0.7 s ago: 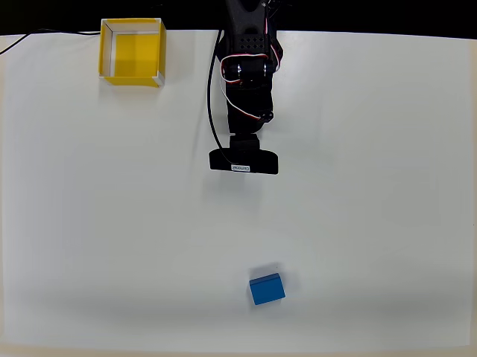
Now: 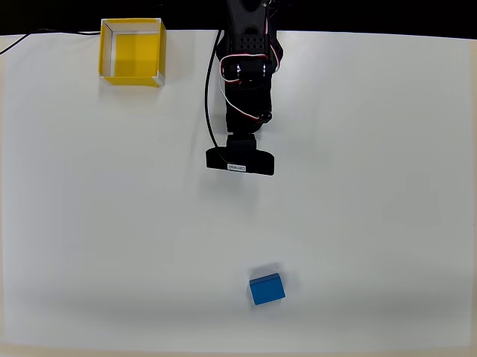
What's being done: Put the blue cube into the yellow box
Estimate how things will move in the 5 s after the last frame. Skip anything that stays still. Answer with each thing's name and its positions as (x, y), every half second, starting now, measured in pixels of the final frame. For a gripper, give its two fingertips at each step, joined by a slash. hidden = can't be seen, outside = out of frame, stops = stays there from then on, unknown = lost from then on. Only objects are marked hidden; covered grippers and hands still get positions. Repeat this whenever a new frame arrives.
blue cube: (267, 289) (267, 289) (267, 289) (267, 289) (267, 289) (268, 290) (270, 294) (271, 295) (267, 296) (206, 274) (130, 247)
black robot gripper: (244, 147)/(250, 147) (247, 192)/(278, 184) (248, 244)/(294, 229) (248, 290)/(300, 270) (248, 294)/(297, 278) (250, 296)/(294, 285) (253, 297)/(289, 292) (255, 298)/(288, 294) (251, 298)/(284, 294) (190, 272)/(223, 277) (116, 240)/(149, 255)

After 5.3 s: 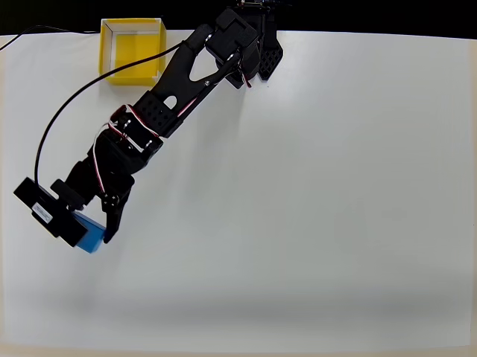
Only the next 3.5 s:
blue cube: (85, 231) (91, 161) (97, 90) (110, 48) (132, 47) (145, 45) stops
black robot gripper: (72, 220)/(105, 242) (84, 146)/(107, 177) (96, 73)/(108, 111) (112, 28)/(116, 71) (125, 28)/(129, 71) (144, 47)/(147, 84) (187, 97)/(191, 116) (230, 147)/(236, 148)

